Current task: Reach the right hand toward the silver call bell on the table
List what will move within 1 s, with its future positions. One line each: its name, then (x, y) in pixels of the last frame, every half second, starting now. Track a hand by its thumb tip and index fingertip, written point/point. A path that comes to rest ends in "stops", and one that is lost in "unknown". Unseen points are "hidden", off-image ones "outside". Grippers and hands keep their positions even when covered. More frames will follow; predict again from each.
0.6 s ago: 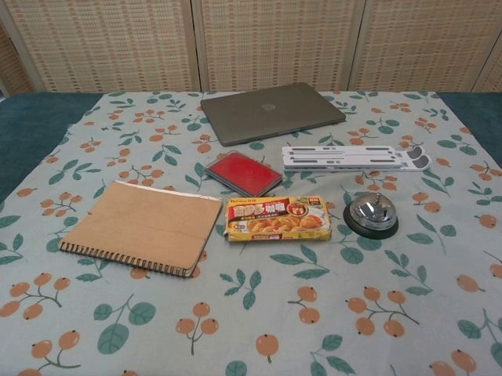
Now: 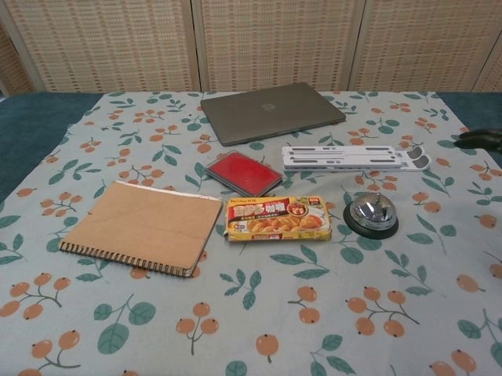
silver and black robot hand: (500, 190)/(454, 144) (375, 220)/(330, 187) (402, 198)/(355, 161)

